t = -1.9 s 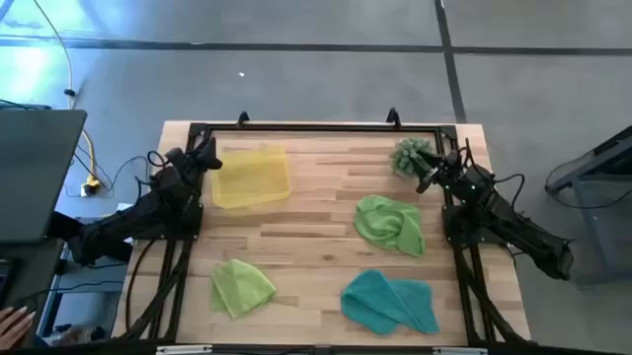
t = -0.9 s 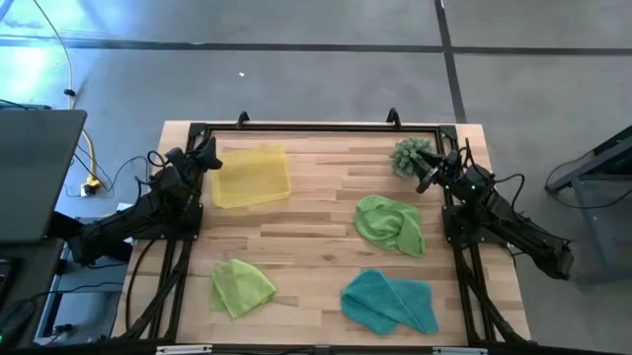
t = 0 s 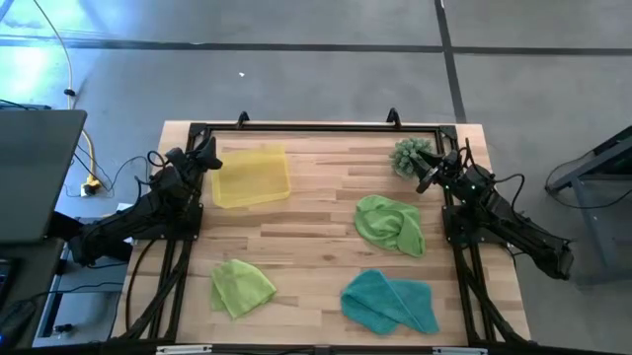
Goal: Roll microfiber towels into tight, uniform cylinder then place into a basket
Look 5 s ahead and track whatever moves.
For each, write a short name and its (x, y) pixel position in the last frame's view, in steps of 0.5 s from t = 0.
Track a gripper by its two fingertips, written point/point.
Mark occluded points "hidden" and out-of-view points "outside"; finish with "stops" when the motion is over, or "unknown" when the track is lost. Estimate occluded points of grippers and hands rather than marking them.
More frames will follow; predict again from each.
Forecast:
robot's left gripper: (210, 139)/(216, 138) (210, 139)/(216, 138) (210, 139)/(216, 138) (210, 139)/(216, 138) (210, 139)/(216, 137) (207, 138)/(213, 137) (205, 136)/(211, 135) (224, 145)/(226, 154) (215, 163)/(214, 178) (210, 153)/(210, 168) (265, 146)/(264, 159)
robot's right gripper: (410, 157)/(417, 152) (410, 157)/(416, 152) (410, 157)/(417, 152) (410, 157)/(417, 152) (410, 157)/(417, 152) (410, 157)/(416, 152) (410, 157)/(416, 152) (411, 156)/(418, 150) (413, 152)/(421, 145) (424, 142)/(428, 137) (416, 141)/(420, 133)

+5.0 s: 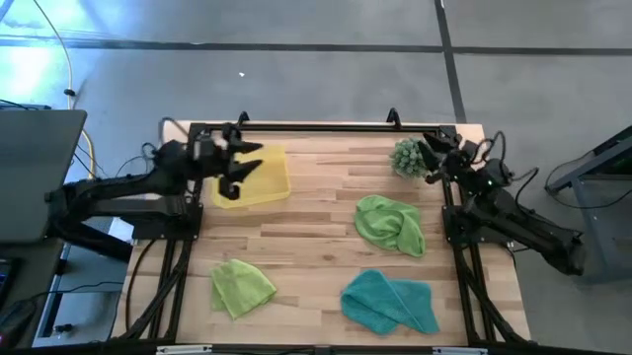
green microfiber towel: (390, 224) (390, 224) (390, 224) (390, 224) (390, 224) (385, 221) (360, 211) (345, 206) stops
robot's left gripper: (265, 146)/(264, 159) (314, 182)/(311, 195) (326, 200)/(323, 212) (326, 199)/(323, 212) (326, 200)/(323, 212) (325, 201)/(323, 213) (323, 191)/(324, 203) (330, 205)/(332, 217) (338, 214)/(340, 226) (344, 216)/(346, 227) (338, 207)/(341, 216)
robot's right gripper: (416, 141)/(420, 133) (386, 175)/(390, 167) (398, 209)/(406, 203) (399, 216)/(407, 209) (401, 221)/(406, 215) (399, 216)/(399, 216) (364, 200)/(364, 200) (355, 191)/(355, 191) (350, 180)/(350, 180) stops

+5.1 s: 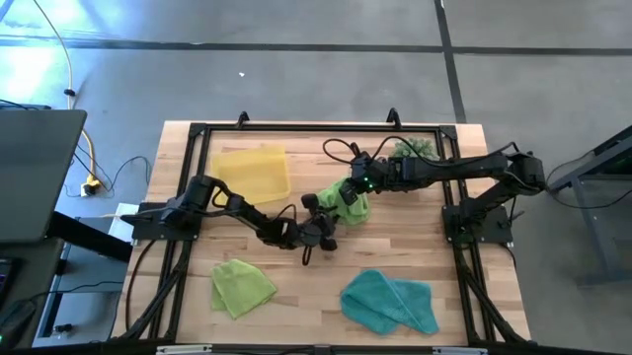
green microfiber towel: (344, 202) (342, 200) (332, 206) (327, 206) (321, 205) (318, 205) (320, 205) (323, 205) (325, 204) (324, 198) (325, 195)
robot's left gripper: (338, 208)/(340, 214) (343, 208)/(343, 208) (331, 198)/(331, 198) (314, 182)/(314, 182) (313, 185)/(313, 185) (312, 185)/(312, 185) (316, 184)/(316, 184) (318, 181)/(318, 181) (319, 178)/(319, 178) (320, 170)/(320, 170) (320, 168)/(320, 168)
robot's right gripper: (348, 180)/(348, 180) (351, 185)/(351, 185) (344, 198)/(344, 198) (354, 200)/(353, 198) (353, 216)/(354, 209) (336, 223)/(337, 217) (327, 208)/(331, 201) (323, 198)/(332, 184) (336, 197)/(345, 186) (345, 204)/(355, 193) (354, 213)/(363, 204)

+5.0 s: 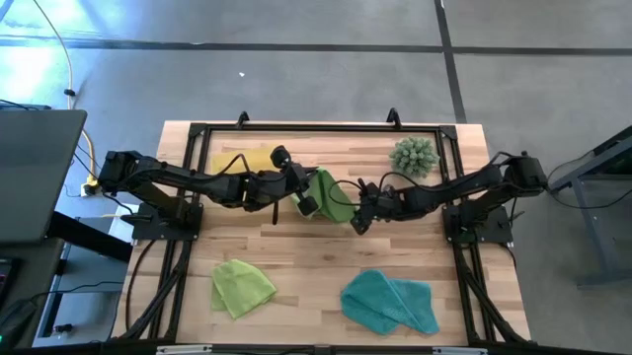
green microfiber towel: (325, 195) (325, 195) (329, 196) (332, 188) (333, 191) (334, 199) (336, 208) (329, 171) (330, 138) (336, 202) (339, 233)
robot's left gripper: (320, 168)/(320, 168) (320, 168)/(320, 168) (321, 175)/(321, 175) (321, 181)/(321, 181) (309, 142)/(309, 142) (308, 126)/(308, 126) (323, 211)/(323, 211) (297, 121)/(297, 121) (311, 153)/(311, 153) (320, 236)/(320, 236) (317, 268)/(317, 268)
robot's right gripper: (354, 213)/(363, 204) (356, 214)/(357, 213) (360, 204)/(360, 204) (380, 167)/(380, 167) (392, 121)/(392, 121) (392, 105)/(392, 105) (381, 174)/(381, 174) (381, 101)/(381, 101) (386, 133)/(386, 133) (382, 187)/(382, 187) (381, 250)/(381, 250)

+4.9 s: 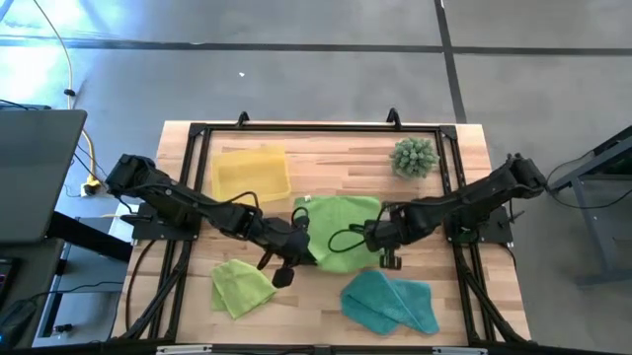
green microfiber towel: (339, 233) (340, 233) (341, 231) (341, 228) (342, 226) (342, 226) (342, 226) (342, 225) (342, 223) stops
robot's left gripper: (317, 265)/(317, 265) (316, 270)/(316, 270) (311, 227)/(311, 227) (310, 213)/(310, 213) (309, 205)/(309, 206) (309, 208)/(309, 208) (309, 207)/(309, 207) (308, 205)/(308, 205) (308, 200)/(308, 200) (307, 199)/(309, 203) (309, 205)/(312, 213)
robot's right gripper: (380, 241)/(380, 241) (390, 269)/(390, 269) (379, 236)/(379, 236) (381, 216)/(381, 216) (376, 213)/(376, 213) (375, 208)/(375, 208) (373, 207)/(373, 207) (373, 206)/(373, 206) (374, 202)/(374, 202) (380, 196)/(379, 188) (379, 193)/(379, 185)

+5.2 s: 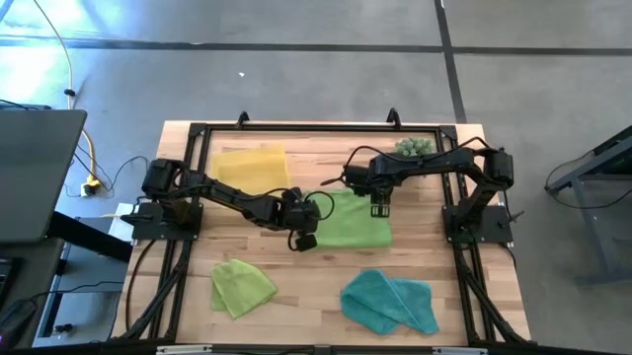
green microfiber towel: (345, 220) (343, 220) (337, 220) (335, 219) (334, 216) (336, 212) (336, 212) (332, 211) stops
robot's left gripper: (312, 213)/(314, 221) (309, 225)/(311, 232) (312, 241)/(314, 247) (307, 218)/(308, 225) (302, 228)/(302, 235) (304, 236)/(304, 243) (296, 222)/(295, 230) (300, 242)/(299, 249) (307, 243)/(306, 250) (298, 255)/(296, 262) (290, 274)/(287, 282)
robot's right gripper: (379, 199)/(380, 191) (381, 226)/(383, 218) (360, 194)/(361, 186) (362, 207)/(365, 200) (368, 205)/(372, 199) (349, 188)/(351, 181) (341, 217)/(345, 210) (349, 211)/(352, 204) (346, 233)/(348, 225) (341, 258)/(342, 249) (342, 264)/(342, 255)

